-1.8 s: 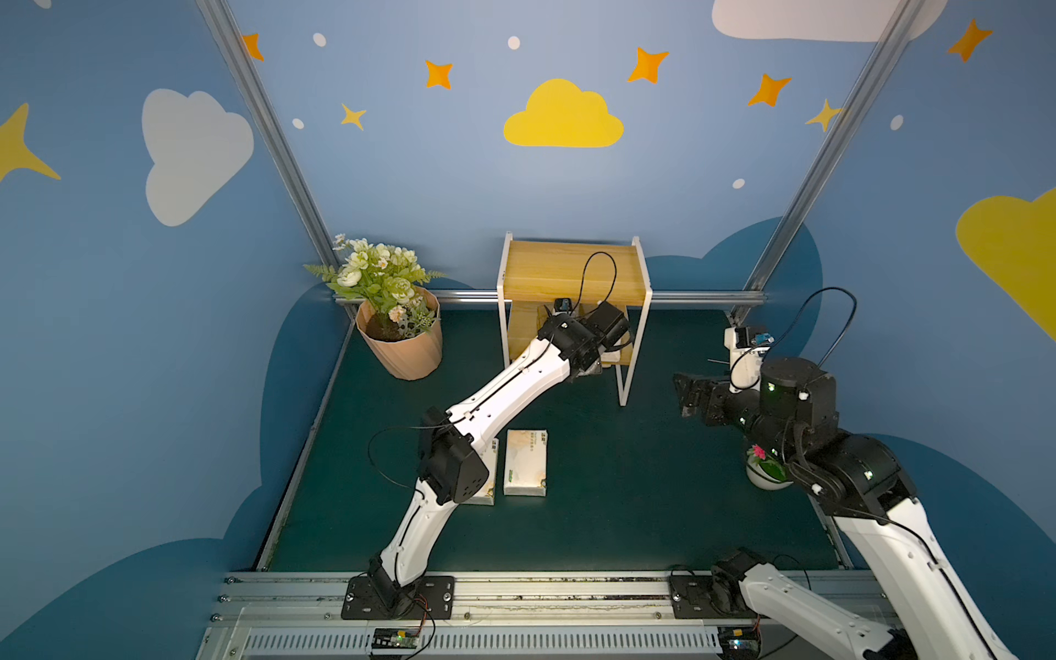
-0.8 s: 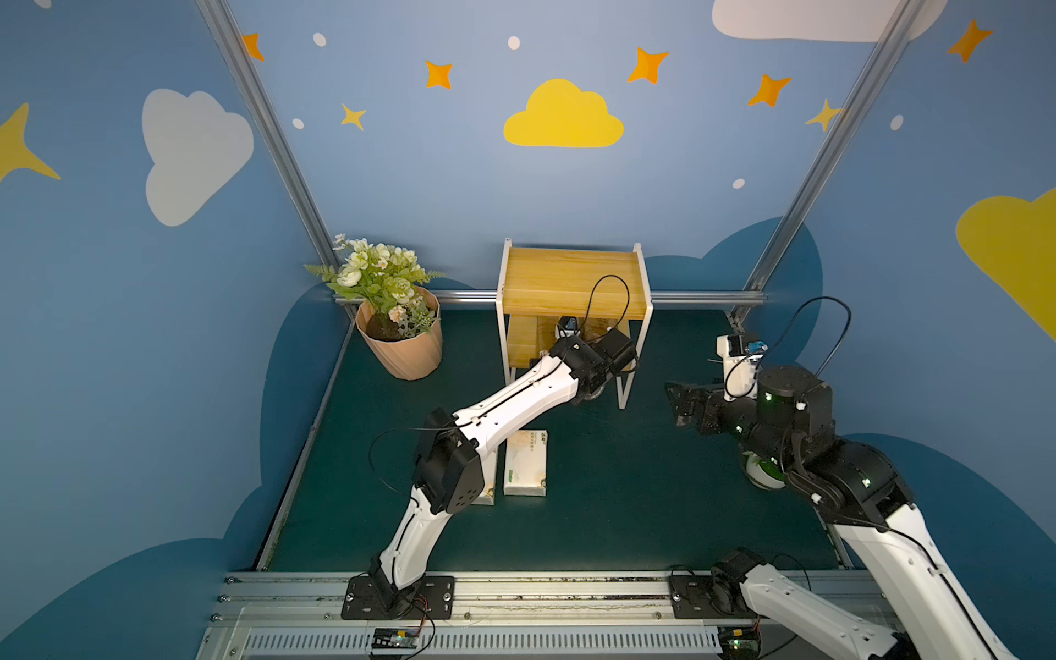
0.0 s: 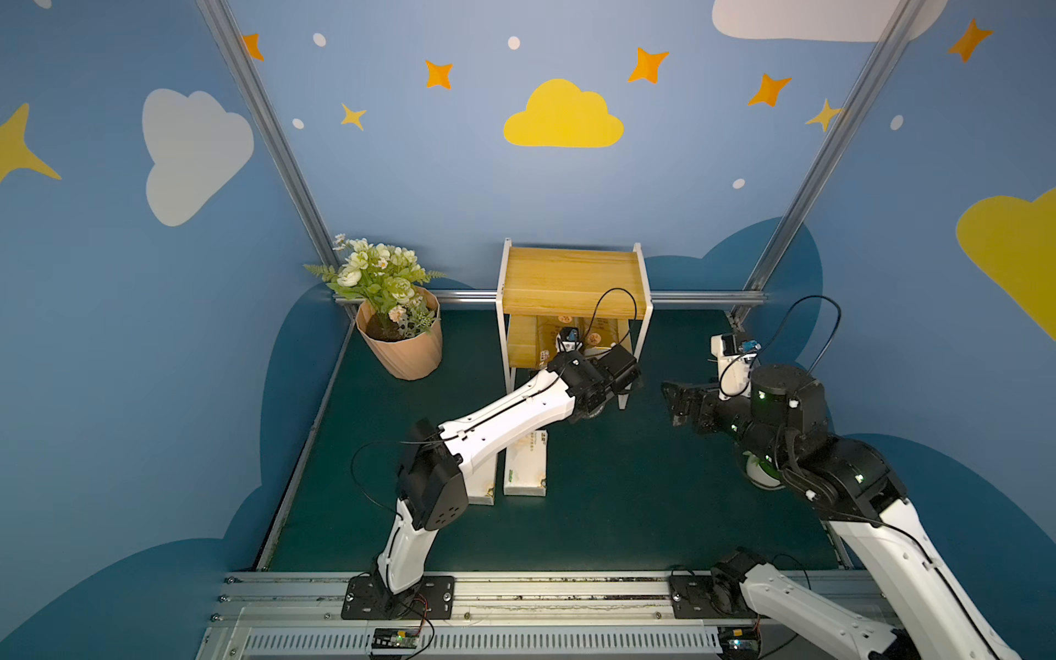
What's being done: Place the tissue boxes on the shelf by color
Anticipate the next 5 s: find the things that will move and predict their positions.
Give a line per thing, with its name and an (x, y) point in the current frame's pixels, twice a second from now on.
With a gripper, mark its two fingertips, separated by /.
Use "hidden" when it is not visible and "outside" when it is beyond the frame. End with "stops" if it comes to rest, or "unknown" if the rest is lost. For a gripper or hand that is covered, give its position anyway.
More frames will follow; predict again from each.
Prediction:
robot's left gripper: (532, 380)/(574, 380) (552, 397)/(553, 397) (550, 383)/(550, 383) (553, 366)/(553, 366) (522, 379)/(558, 379) (454, 401)/(500, 394) (417, 409)/(463, 396) (416, 409)/(462, 398) stops
robot's right gripper: (662, 385)/(710, 380) (659, 386)/(707, 381) (658, 386)/(706, 381) (659, 389)/(707, 383) (633, 413)/(678, 405) (553, 432)/(594, 423) (512, 450)/(551, 445) (502, 468)/(542, 460) (510, 472)/(550, 465) (502, 474)/(543, 467) (512, 473)/(553, 469)

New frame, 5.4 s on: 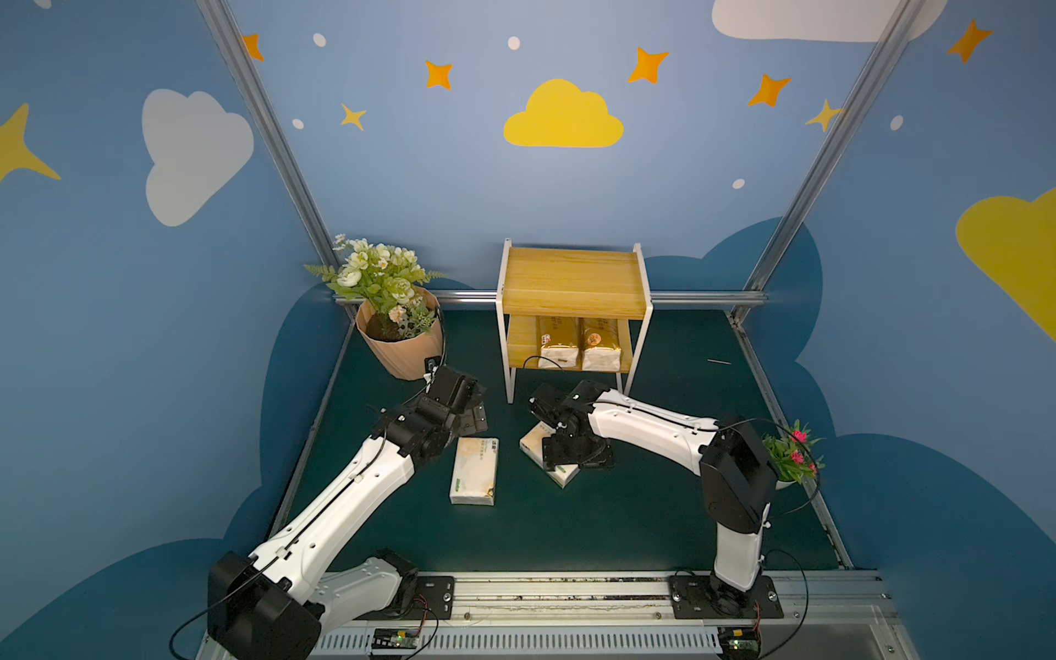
robot's right gripper: (554, 469)/(596, 467) (544, 454)/(585, 440) (548, 463)/(584, 446) stops

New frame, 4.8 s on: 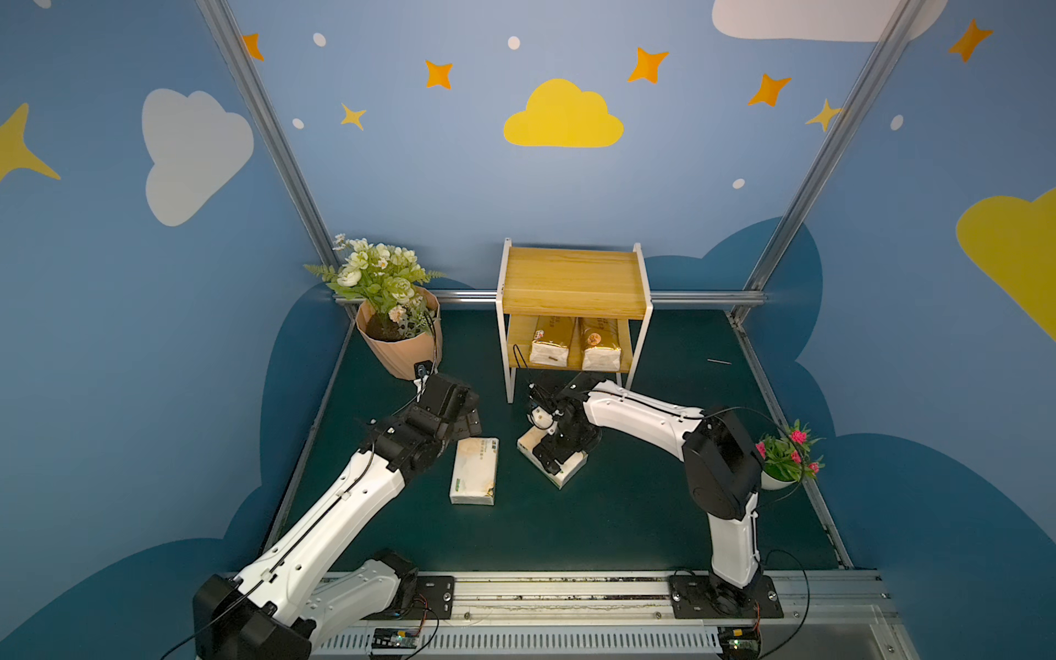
white tissue pack: (553, 454) (553, 454) (554, 454) (551, 450) (536, 404) (591, 295) (596, 271) (602, 264) (604, 262) (603, 271) (604, 276)
robot's right gripper: (547, 471)/(575, 445) (546, 472)/(575, 447) (549, 478)/(574, 457) (552, 474)/(574, 455) (535, 436)/(559, 415) (588, 303)/(619, 292) (588, 298)/(617, 290) (589, 288)/(624, 282) (588, 288)/(629, 283) (591, 285)/(636, 280) (586, 296)/(635, 283)

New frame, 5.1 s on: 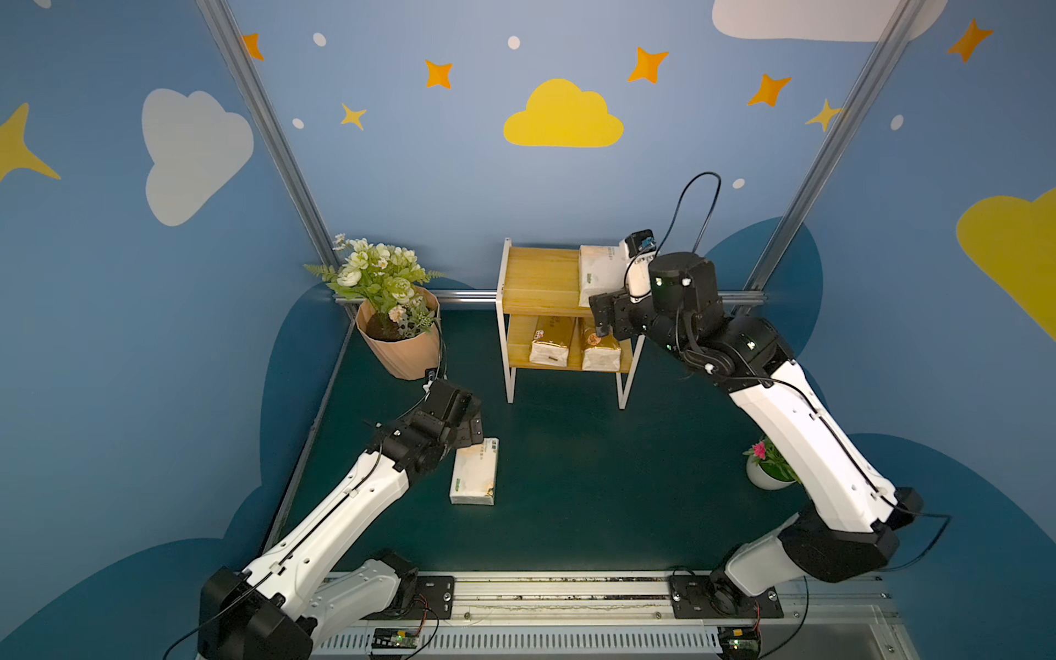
robot's left gripper: (425, 425)/(470, 418) (427, 457)/(472, 453) (450, 481)/(494, 477) (452, 479)/(496, 473) (450, 481)/(493, 476) (450, 483)/(493, 480) (450, 488)/(492, 488) (448, 471)/(492, 470) stops
robot's right gripper: (592, 300)/(642, 288) (585, 345)/(631, 335) (589, 356)/(633, 345) (596, 356)/(638, 344) stops

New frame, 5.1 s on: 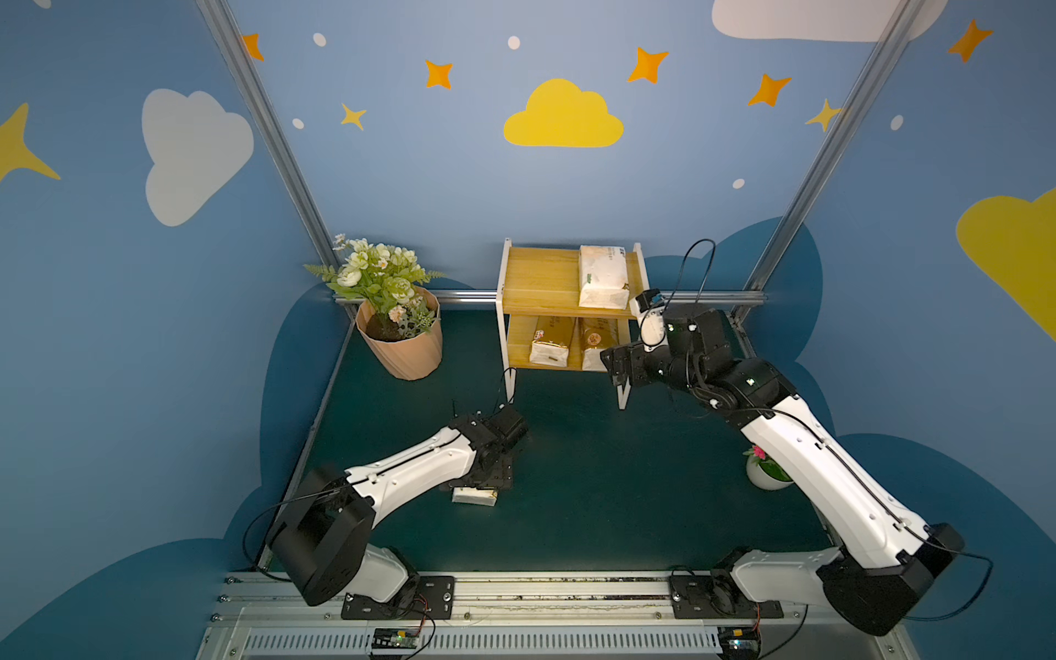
white tissue pack: (478, 472) (474, 470) (473, 471) (471, 470) (470, 470) (469, 470) (469, 469) (471, 461) hidden hidden (542, 297)
robot's left gripper: (452, 478)/(495, 477) (448, 480)/(492, 481) (448, 484)/(492, 484) (447, 488)/(490, 487) (443, 486)/(486, 486) (442, 485)/(485, 486) (450, 488)/(482, 486) (452, 480)/(478, 481) (479, 434)/(508, 436) (527, 353)/(557, 360) (511, 322)/(540, 328)
robot's right gripper: (602, 355)/(645, 343) (602, 357)/(644, 346) (601, 356)/(644, 345) (602, 356)/(644, 345) (602, 356)/(645, 345) (604, 355)/(647, 344) (606, 355)/(649, 345) (606, 354)/(650, 345) (615, 349)/(661, 338) (630, 350)/(678, 339) (645, 360)/(695, 352)

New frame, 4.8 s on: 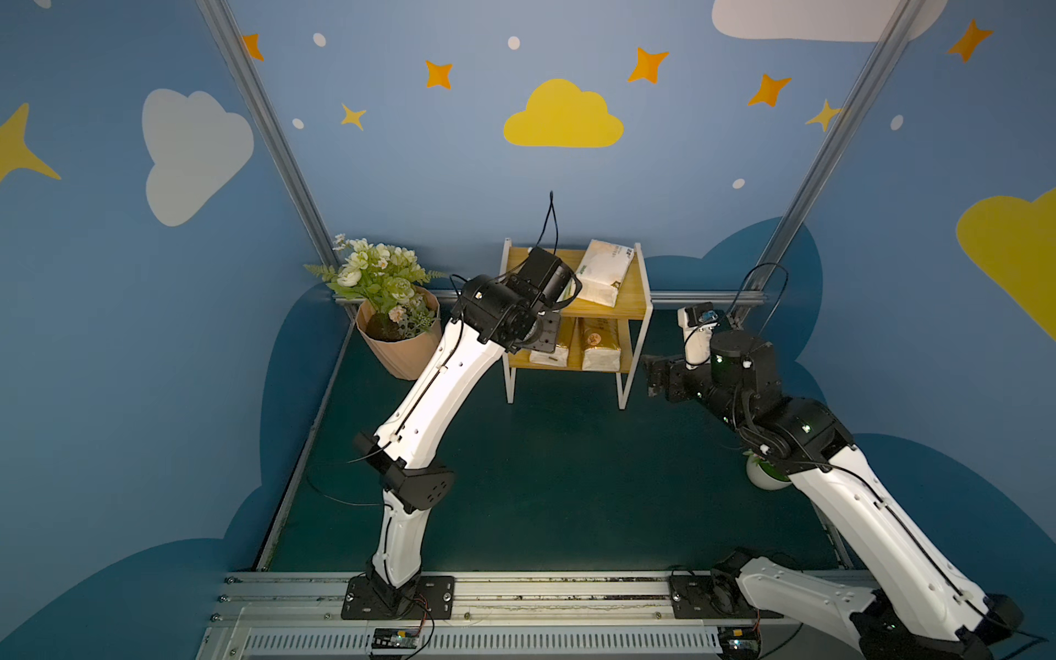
white tissue pack: (541, 302) (544, 286) (549, 274) stops
robot's left gripper: (516, 324)/(545, 330) (515, 309)/(545, 314) (519, 290)/(549, 295) (516, 285)/(557, 291) (514, 284)/(561, 290) (521, 291)/(569, 300) (511, 289)/(559, 300) (488, 309)/(539, 320) (461, 372)/(511, 374) (454, 373)/(504, 371) (453, 378)/(503, 376)
robot's right gripper: (643, 358)/(692, 349) (644, 362)/(694, 354) (644, 370)/(692, 362) (649, 375)/(698, 368) (649, 378)/(697, 370) (648, 378)/(697, 371) (648, 378)/(696, 371) (634, 346)/(649, 343) (594, 320)/(599, 319) (581, 303)/(588, 302) (594, 305)/(604, 303)

